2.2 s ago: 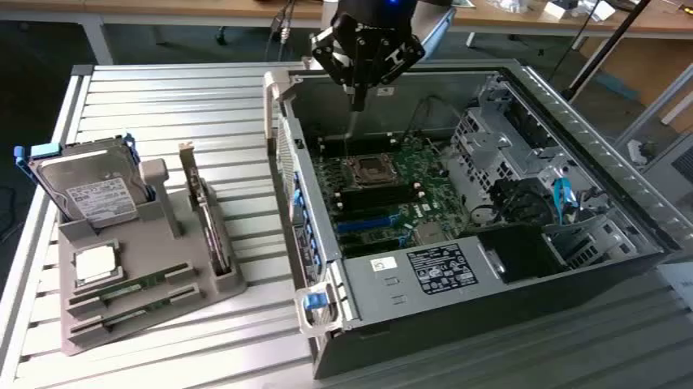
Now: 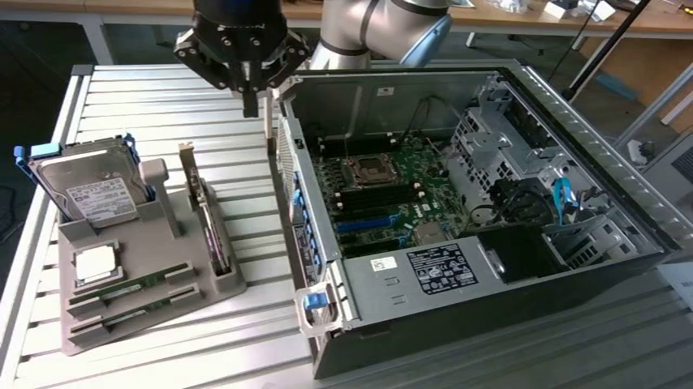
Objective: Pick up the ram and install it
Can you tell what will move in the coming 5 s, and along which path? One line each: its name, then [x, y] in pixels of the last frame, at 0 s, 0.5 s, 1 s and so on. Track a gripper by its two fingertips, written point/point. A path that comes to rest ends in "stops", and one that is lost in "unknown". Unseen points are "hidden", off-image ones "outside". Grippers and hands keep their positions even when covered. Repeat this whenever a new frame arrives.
gripper: [251, 111]/[250, 111] [226, 113]/[226, 113] [205, 114]/[204, 115] [183, 116]/[182, 116] [161, 117]/[160, 117] [137, 119]/[136, 119] [134, 119]/[133, 119] [123, 121]/[122, 121] [122, 127]/[122, 127] [122, 129]/[121, 129] [120, 135]/[119, 135]

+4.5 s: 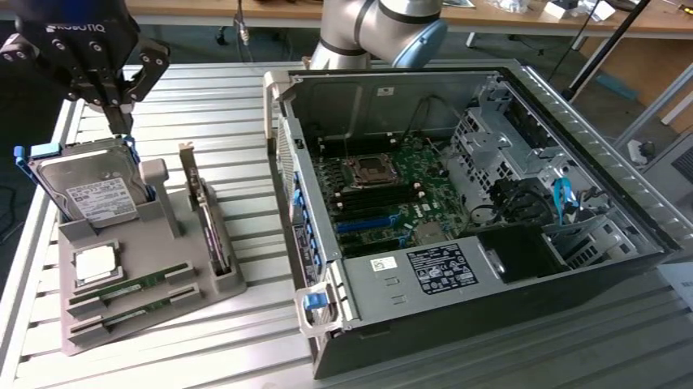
gripper: [122, 129]/[121, 129] [120, 135]/[119, 135] [118, 148]/[118, 148] [116, 164]/[116, 164] [114, 181]/[113, 181] [113, 191]/[112, 191] stops

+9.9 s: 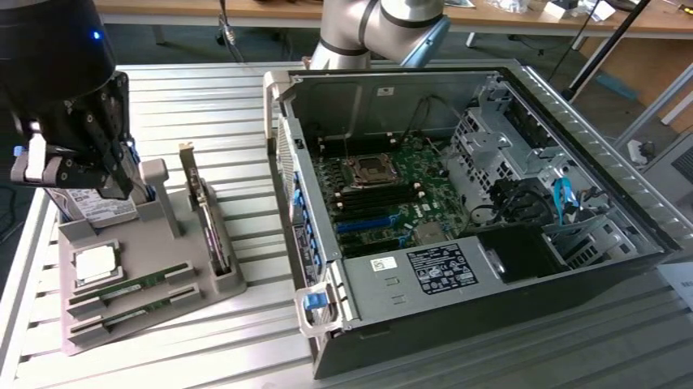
gripper: [121, 192]/[121, 193] [121, 192]/[121, 193] [122, 192]/[122, 193] [122, 192]/[122, 193] [122, 192]/[122, 193] [123, 193]/[123, 193] [126, 198]/[126, 199] [129, 206]/[129, 206] [132, 211]/[132, 212] [135, 217]/[135, 217] [138, 222]/[138, 222]

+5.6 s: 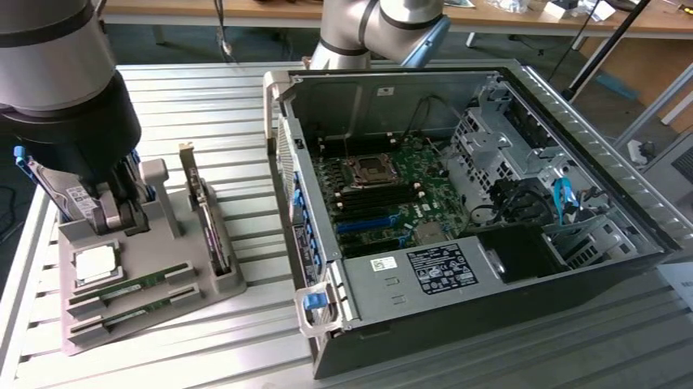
gripper: [141, 228]/[141, 229] [143, 233]/[143, 233] [146, 237]/[146, 238] [148, 242]/[148, 242] [150, 246]/[150, 247] [153, 250]/[153, 251] [155, 255]/[155, 255] [158, 260]/[158, 261] [159, 271]/[159, 271] [159, 280]/[159, 280] [160, 288]/[160, 289]

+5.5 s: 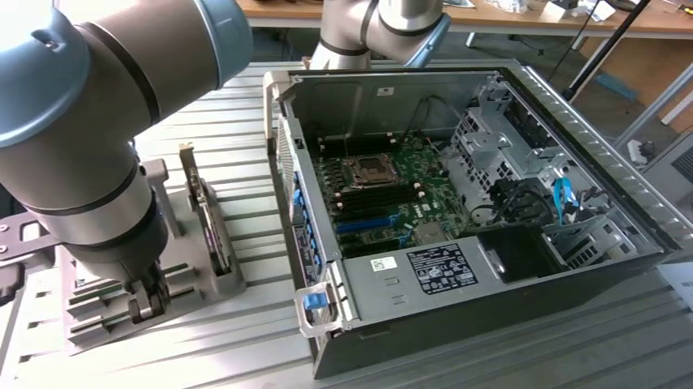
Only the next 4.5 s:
gripper: [162, 297]/[162, 297] [163, 299]/[163, 299] [163, 299]/[163, 299] [162, 294]/[164, 304] [152, 296]/[154, 307] [142, 298]/[144, 309] stops

